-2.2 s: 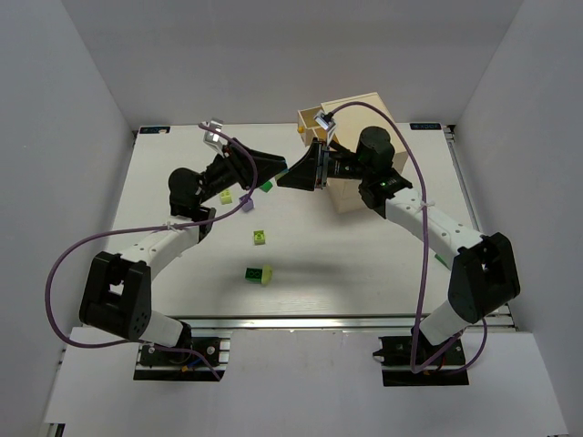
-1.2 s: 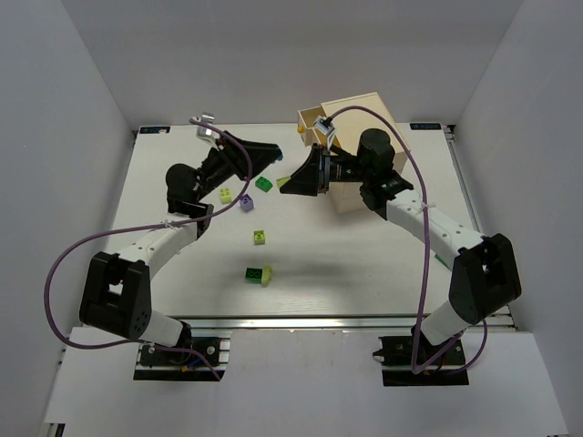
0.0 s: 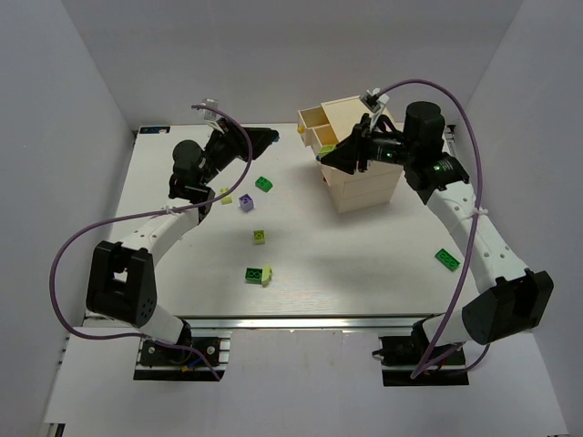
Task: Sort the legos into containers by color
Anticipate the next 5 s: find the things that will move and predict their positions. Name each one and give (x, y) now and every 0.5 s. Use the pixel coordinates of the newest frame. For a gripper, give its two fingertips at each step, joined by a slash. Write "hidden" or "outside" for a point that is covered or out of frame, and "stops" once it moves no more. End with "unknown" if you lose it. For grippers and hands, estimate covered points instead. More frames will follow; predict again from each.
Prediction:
small teal brick: (276, 139) (277, 143) (278, 145) (280, 137) (284, 124) (288, 107) (291, 103) (302, 100) (310, 104) (311, 117) (310, 124)
flat lime brick: (327, 150) (341, 155) (349, 157) (350, 160) (351, 163) (351, 166) stops
robot's left gripper: (271, 130)/(277, 131) (273, 133)/(278, 135) (274, 136)/(279, 137) (275, 136)/(280, 138) (282, 107)/(289, 108) (282, 101)/(291, 100) (283, 98)/(293, 97) (291, 100)/(301, 99) (308, 94)/(316, 94) (309, 103)/(321, 103) (311, 99)/(318, 99)
robot's right gripper: (321, 158)/(326, 153) (336, 160)/(341, 155) (344, 163)/(348, 157) (345, 168)/(350, 162) (345, 172)/(349, 167) stops

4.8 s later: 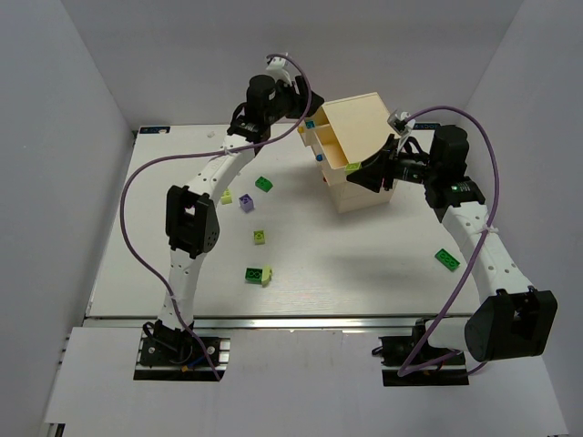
flat lime brick: (353, 168) (345, 159) (333, 142) hidden hidden (333, 157) stops
pale lime brick: (226, 196) hidden hidden (226, 196) (226, 196) (226, 196) hidden (226, 196) (226, 197) (230, 192) (244, 162)
robot's left gripper: (308, 100)/(323, 100) (288, 119)/(291, 119) (219, 193)/(241, 196) (205, 205)/(230, 208) (204, 205)/(229, 208) (218, 208)/(222, 208) (216, 213)/(237, 209) (217, 189)/(237, 184) (215, 194)/(232, 190) (220, 194)/(229, 192) (220, 185)/(229, 183)
robot's right gripper: (347, 175)/(351, 169) (347, 178)/(352, 171) (327, 144)/(335, 135) (329, 142)/(337, 134) (323, 148)/(336, 135) (327, 144)/(338, 134) (345, 140)/(371, 121) (344, 193)/(345, 191) (347, 192)/(348, 190) (351, 191)/(353, 189) (353, 191)/(355, 189)

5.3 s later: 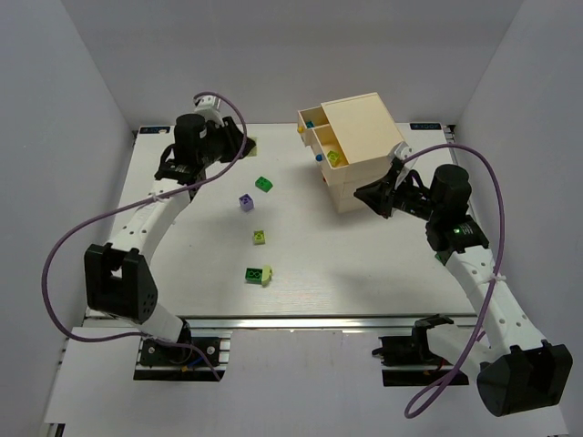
pale lime brick: (251, 146) (319, 141) (335, 133) (332, 141) (326, 145) (326, 145) (326, 145) (326, 145) (326, 145) (326, 145) hidden
square lime brick: (260, 238) (260, 238) (260, 238) (260, 238) (260, 238) (260, 238) (260, 238) hidden hidden (268, 190) (312, 132)
robot's left gripper: (246, 145)/(254, 143) (315, 137)/(320, 136) (330, 130)/(335, 128) (334, 126)/(342, 123) (329, 126)/(331, 126) (230, 169)/(252, 172) (167, 216)/(194, 210) (159, 216)/(187, 208) (158, 216)/(186, 208) (159, 215)/(187, 208) (167, 214)/(195, 208)
robot's right gripper: (354, 191)/(356, 190) (364, 185)/(365, 184) (367, 184)/(370, 181) (361, 191)/(374, 178) (361, 193)/(370, 182) (310, 233)/(313, 210) (273, 247)/(267, 222) (262, 243)/(258, 220) (261, 241)/(260, 233) (262, 193)/(263, 182) (314, 134)/(321, 124)

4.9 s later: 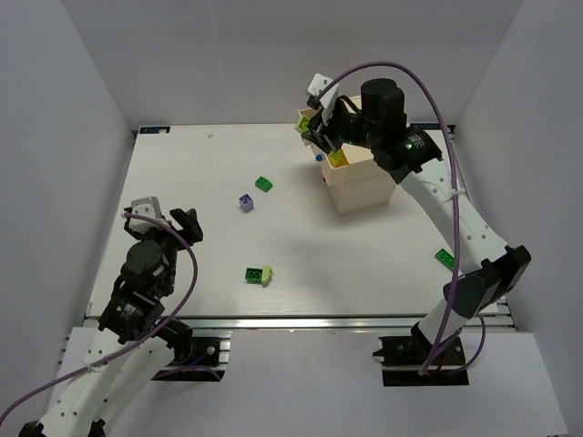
square lime brick: (303, 125) (334, 148) hidden (335, 157) stops
dark green brick: (254, 275) (254, 275) (254, 275) (254, 275) (254, 275) (254, 275) (254, 275) (255, 274) (258, 267) (260, 245) (243, 228)
robot's left gripper: (164, 215)/(192, 208) (172, 214)/(200, 209) (177, 214)/(205, 210) (228, 225)/(229, 225) (236, 250)/(257, 240) (239, 269)/(250, 246) (239, 286)/(249, 263) (246, 282)/(255, 261) (254, 273)/(259, 262) (257, 251)/(263, 242) (231, 221)/(241, 215)
robot's right gripper: (303, 133)/(309, 122) (332, 145)/(339, 137) (326, 156)/(340, 141) (336, 159)/(346, 143) (325, 264)/(321, 238) (325, 260)/(323, 233) (325, 260)/(323, 232) (326, 259)/(324, 231) (327, 259)/(325, 231) (326, 261)/(324, 234) (316, 280)/(308, 254)

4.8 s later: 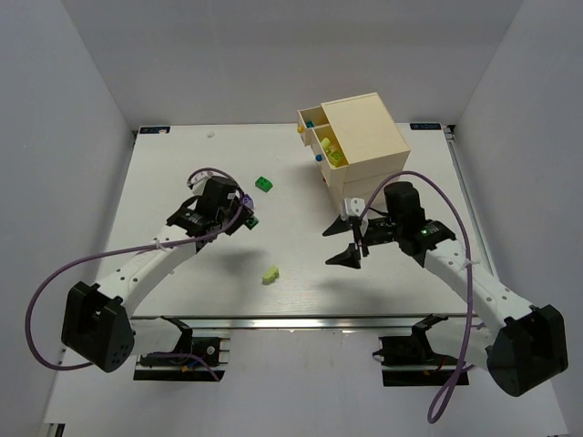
dark green brick: (251, 221) (231, 239) (211, 253) hidden hidden hidden hidden hidden (237, 261) stops
curved pale lime brick: (271, 275) (271, 275) (271, 275) hidden hidden hidden hidden hidden (340, 157) hidden (340, 157)
robot's left gripper: (243, 220)/(251, 212) (217, 236)/(228, 232) (204, 251)/(214, 246) (186, 240)/(196, 234) (184, 236)/(194, 230) (213, 233)/(223, 231) (223, 230)/(233, 229) (234, 254)/(244, 253) (234, 257)/(244, 255) (231, 259)/(241, 257) (222, 260)/(246, 258)
robot's right gripper: (324, 261)/(321, 236) (295, 287)/(283, 264) (279, 281)/(269, 261) (272, 278)/(269, 273) (274, 192)/(275, 184) (320, 129)/(326, 124) (326, 138)/(332, 133) (322, 147)/(337, 135) (331, 148)/(347, 135) (320, 169)/(321, 168) (325, 178)/(330, 168)

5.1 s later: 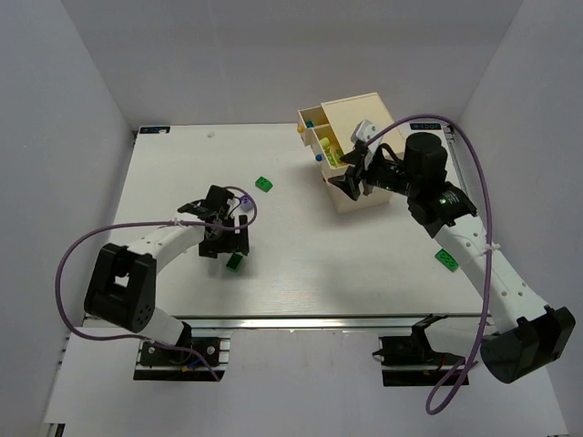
small teal brick: (310, 124) (310, 124) (310, 124) (310, 124) (310, 124) (310, 124) (310, 124) (310, 124) (311, 124) (322, 122) hidden
wooden drawer with blue knob: (332, 153) (332, 153) (332, 153) (332, 153) (344, 150) (349, 149) stops
wooden drawer with yellow knob: (314, 126) (314, 126) (314, 126) (314, 126) (314, 126) (314, 126) (314, 126) (314, 126) (316, 125) (327, 123) (332, 122)
robot's left gripper: (217, 255)/(245, 253) (261, 193)/(264, 193) (291, 170)/(297, 167) (313, 156)/(318, 153) (327, 147)/(331, 144) (333, 148)/(337, 145) (312, 142)/(314, 142) (279, 135)/(291, 127) (289, 133)/(298, 125) (303, 130)/(311, 123) (312, 138)/(320, 130)
robot's right gripper: (328, 177)/(339, 159) (374, 132)/(396, 126) (390, 114)/(409, 114) (383, 129)/(394, 131) (388, 129)/(394, 130) stops

